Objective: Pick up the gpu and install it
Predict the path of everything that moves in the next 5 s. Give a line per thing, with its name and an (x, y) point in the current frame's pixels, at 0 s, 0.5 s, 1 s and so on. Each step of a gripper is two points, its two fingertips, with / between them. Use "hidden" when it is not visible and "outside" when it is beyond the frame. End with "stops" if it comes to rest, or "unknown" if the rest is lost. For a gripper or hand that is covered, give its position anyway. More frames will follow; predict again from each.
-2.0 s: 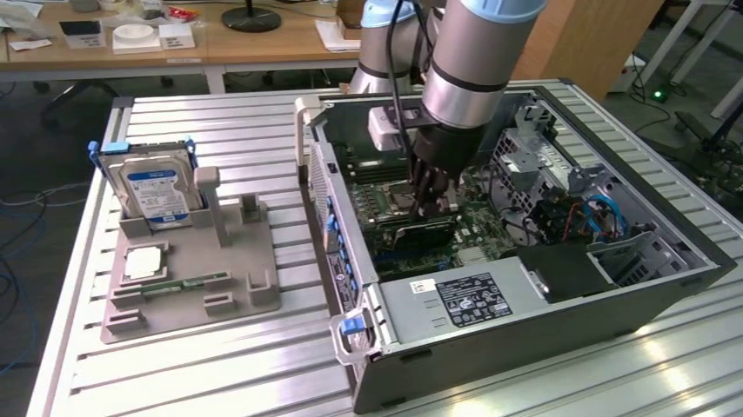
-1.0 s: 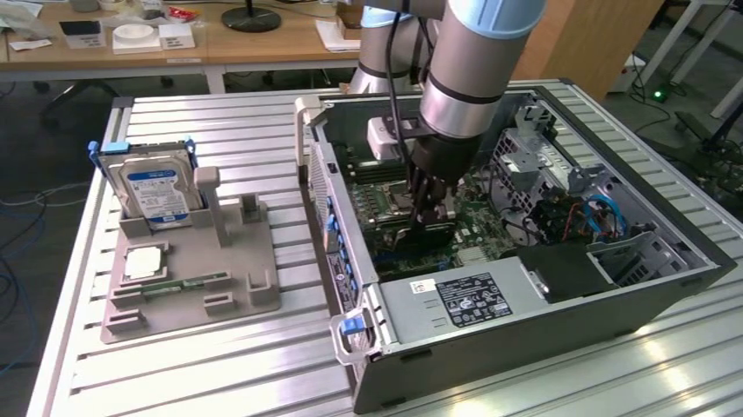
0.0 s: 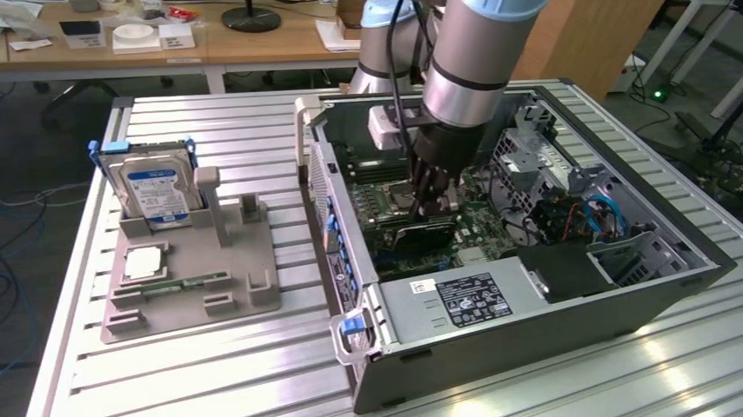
gripper: (417, 219)/(417, 220) (415, 216)/(415, 216) (401, 217)/(401, 217) (394, 215)/(394, 216) (391, 213)/(391, 213) (382, 214)/(382, 214) (371, 215)/(371, 215) (361, 217)/(361, 217) (355, 218)/(355, 218) (357, 219)/(358, 220) (364, 219)/(364, 220)

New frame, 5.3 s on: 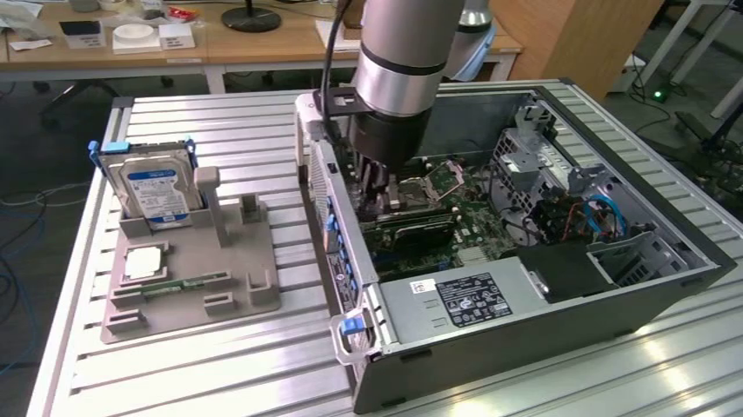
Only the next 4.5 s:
gripper: (366, 219)/(366, 219) (370, 220)/(370, 220) (381, 220)/(381, 220) (396, 219)/(396, 219) (404, 218)/(404, 219) (403, 223)/(403, 223) (403, 225)/(403, 225) stops

